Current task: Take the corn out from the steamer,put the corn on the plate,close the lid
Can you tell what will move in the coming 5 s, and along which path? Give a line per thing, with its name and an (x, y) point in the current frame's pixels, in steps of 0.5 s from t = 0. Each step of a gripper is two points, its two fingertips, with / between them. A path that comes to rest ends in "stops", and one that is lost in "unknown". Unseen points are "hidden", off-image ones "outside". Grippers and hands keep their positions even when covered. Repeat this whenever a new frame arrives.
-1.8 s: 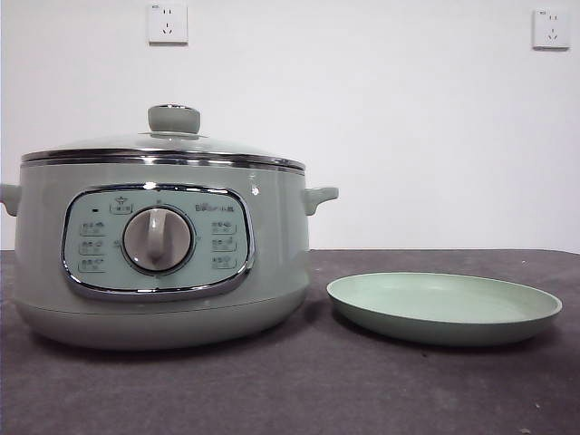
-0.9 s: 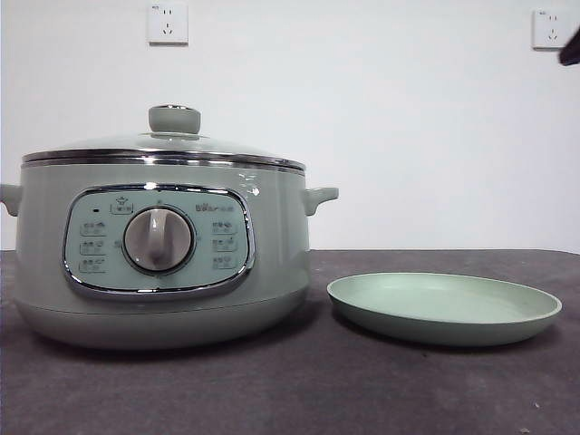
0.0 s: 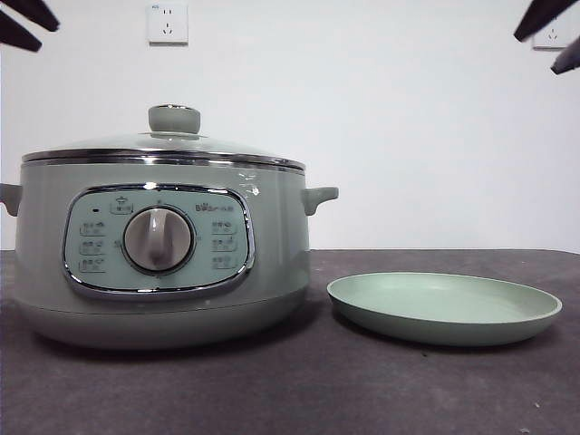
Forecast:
glass lid with knob: (164, 142) (164, 142) (164, 142) (164, 142) (164, 142) (129, 73) (75, 11) hidden hidden (105, 18) (115, 28)
yellow corn cob: hidden hidden hidden hidden hidden hidden hidden hidden hidden (408, 56) (439, 187)
left gripper: (39, 48)/(57, 27) (80, 53)/(133, 10) (133, 108)/(189, 84) (151, 130)/(202, 121) (155, 131)/(203, 126) (115, 47)/(162, 42) outside outside outside outside outside
right gripper: (517, 38)/(554, 71) (505, 27)/(565, 81) (505, 27)/(565, 81) (505, 27)/(565, 81) (502, 24)/(561, 78) (428, 19)/(481, 79) (286, 26)/(341, 87) (168, 151)/(227, 167) (160, 222)/(214, 225) (353, 96)/(386, 85) (418, 209)/(448, 194)

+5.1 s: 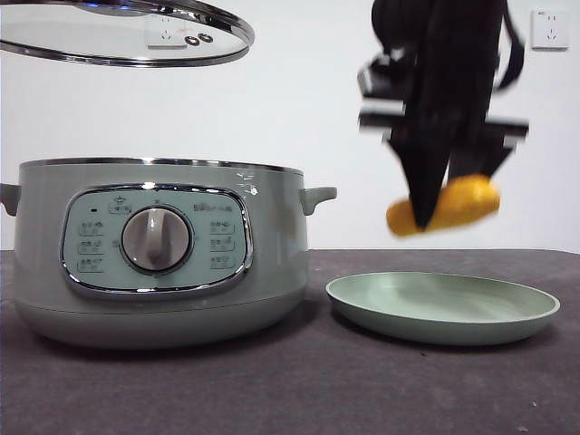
glass lid with knob: (116, 29) (116, 29) (116, 29) (122, 48) (147, 115) (163, 139) stops
yellow corn cob: (443, 206) (440, 295) stops
left gripper: outside outside outside outside (137, 85)/(189, 85) (154, 125)/(202, 123) (155, 131)/(204, 127) (155, 131)/(203, 127) (122, 66)/(180, 50) outside outside
right gripper: (422, 228)/(453, 213) (419, 313)/(451, 298) (407, 261)/(457, 256) (406, 176)/(467, 181) (438, 88)/(499, 99) (464, 85)/(527, 94) (466, 85)/(528, 93) (466, 85)/(528, 93) (468, 81)/(530, 89) (506, 53)/(540, 60) (561, 99)/(568, 106)

